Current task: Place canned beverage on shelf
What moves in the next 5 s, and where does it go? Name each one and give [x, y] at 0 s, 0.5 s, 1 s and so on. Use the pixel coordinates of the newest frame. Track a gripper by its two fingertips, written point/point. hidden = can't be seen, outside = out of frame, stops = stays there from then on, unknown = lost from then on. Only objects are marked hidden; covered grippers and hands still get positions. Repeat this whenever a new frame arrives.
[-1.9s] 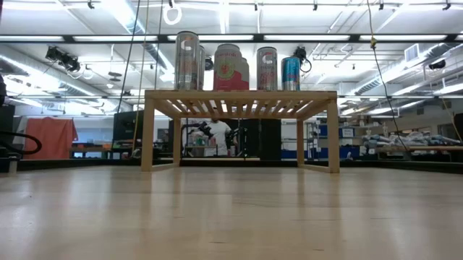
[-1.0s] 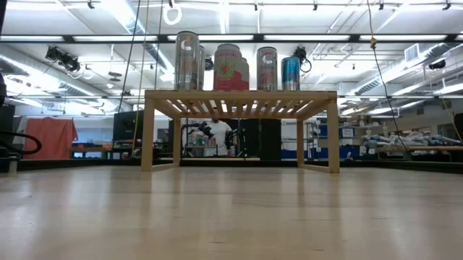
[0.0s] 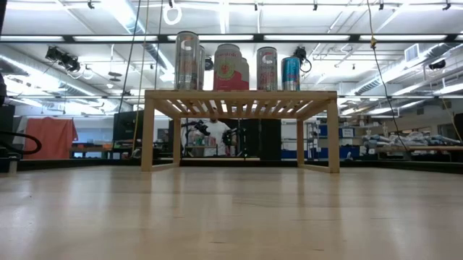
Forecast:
tall silver Celsius can: hidden hidden hidden hidden hidden [358, 21] [313, 18] [282, 23] [272, 48] [271, 59] [270, 61]
robot's right gripper: outside outside outside outside outside outside outside outside/[277, 13] [262, 29]/[267, 43] [258, 44]/[263, 54] [259, 47]/[265, 56]

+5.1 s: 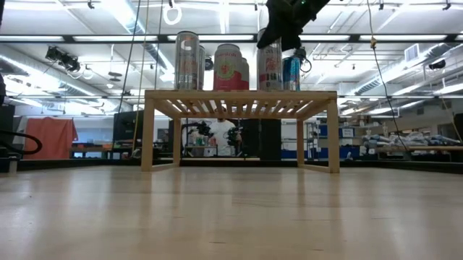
robot's right gripper: [258, 46]/[264, 56] [259, 47]/[265, 57] [258, 45]/[265, 57] [257, 48]/[264, 59] [260, 29]/[266, 41] outside outside outside outside outside outside

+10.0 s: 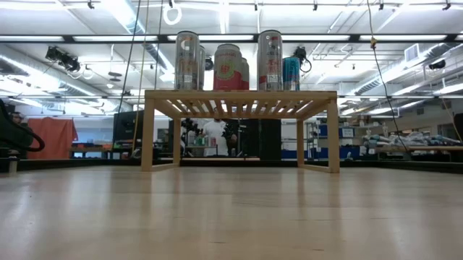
blue Red Bull can: hidden hidden hidden hidden hidden hidden hidden [13, 43] [88, 1] [135, 4] [171, 2]
robot's left gripper: outside outside outside outside outside outside outside [16, 9]/outside outside outside outside

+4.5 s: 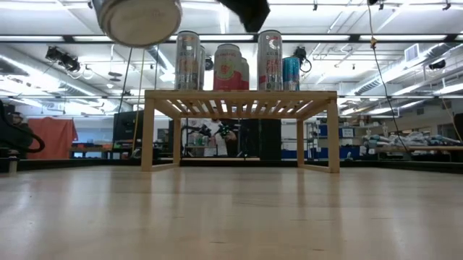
blue Red Bull can: [135, 4] [171, 2] [207, 0] [234, 0] [241, 0] [243, 0] [242, 1] hidden hidden hidden [310, 3]
robot's right gripper: outside outside outside outside outside outside outside outside outside outside outside/[297, 1]

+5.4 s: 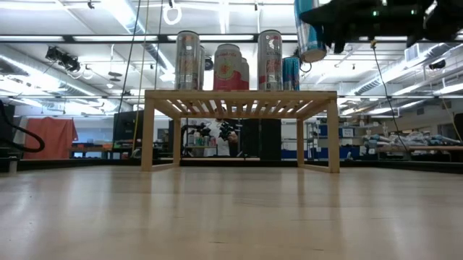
blue Red Bull can: [309, 28] [307, 52] [307, 54] [305, 62] [304, 64] stops
robot's right gripper: [300, 15]/[301, 28] [297, 42]/[299, 51] [299, 44]/[301, 53] [296, 55]/[298, 62] [296, 60]/[298, 67] [294, 64]/[296, 71] [294, 64]/[296, 73] [295, 60]/[295, 72] [297, 52]/[296, 66] [304, 35]/[303, 50] [311, 27]/[310, 44]

